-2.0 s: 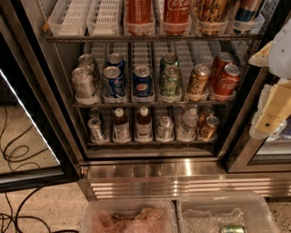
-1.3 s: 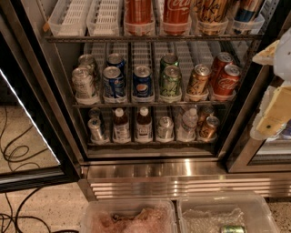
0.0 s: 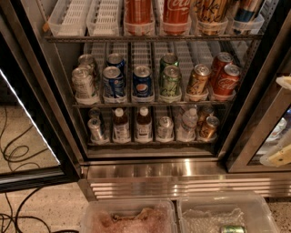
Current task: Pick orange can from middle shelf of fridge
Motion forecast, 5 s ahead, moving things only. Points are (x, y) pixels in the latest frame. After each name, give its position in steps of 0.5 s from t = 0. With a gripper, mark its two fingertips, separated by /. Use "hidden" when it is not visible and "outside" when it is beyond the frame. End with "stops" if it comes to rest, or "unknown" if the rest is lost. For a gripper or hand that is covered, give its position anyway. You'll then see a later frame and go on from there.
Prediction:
robot gripper: (262, 161)/(277, 81) (246, 163)/(271, 90) (229, 149)/(262, 88) (222, 146)/(256, 88) (213, 148)/(249, 95) (202, 141)/(243, 99) (195, 141)/(235, 98) (192, 138)/(231, 96) (189, 132)/(228, 91) (187, 127)/(224, 86) (187, 125)/(223, 84)

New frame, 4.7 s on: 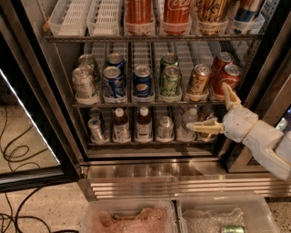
robot gripper: (187, 126)/(224, 84) (187, 125)/(223, 83) (179, 127)/(216, 87) (170, 128)/(209, 90) (170, 127)/(210, 88) (174, 122)/(213, 84) (172, 119)/(211, 79) (169, 116)/(209, 76) (170, 113)/(212, 76) (170, 112)/(212, 75) (171, 111)/(213, 74)

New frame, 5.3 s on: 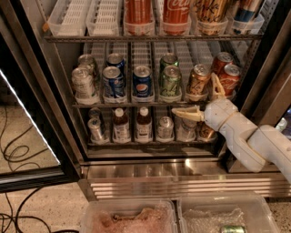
robot gripper: (173, 111)/(213, 74) (173, 109)/(214, 73) (173, 106)/(215, 71) (170, 103)/(214, 71) (170, 101)/(215, 69) (171, 100)/(216, 68) (173, 100)/(217, 67) (174, 97)/(218, 66) (173, 96)/(218, 65) (172, 94)/(218, 63) (171, 93)/(218, 63)

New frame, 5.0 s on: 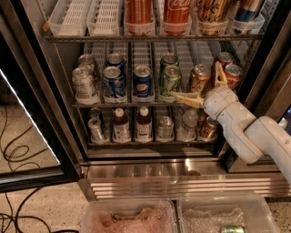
robot gripper: (171, 93)/(218, 63) (175, 92)/(215, 63) (177, 89)/(212, 64) (181, 84)/(209, 65) (185, 79)/(208, 65) (185, 79)/(207, 65) (185, 78)/(207, 65) (188, 74)/(210, 61) (186, 71)/(208, 57) (184, 71)/(206, 55) (190, 76)/(211, 58)

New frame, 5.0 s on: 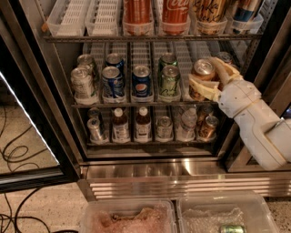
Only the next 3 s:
orange can: (202, 80) (208, 105) (211, 129) (211, 144) (208, 146) (203, 156) (196, 181)
robot gripper: (190, 76)/(211, 58) (195, 100)/(215, 82) (197, 126)/(216, 105) (198, 144)/(214, 120) (195, 146)/(211, 121) (190, 158)/(204, 131) (184, 186)/(195, 155)

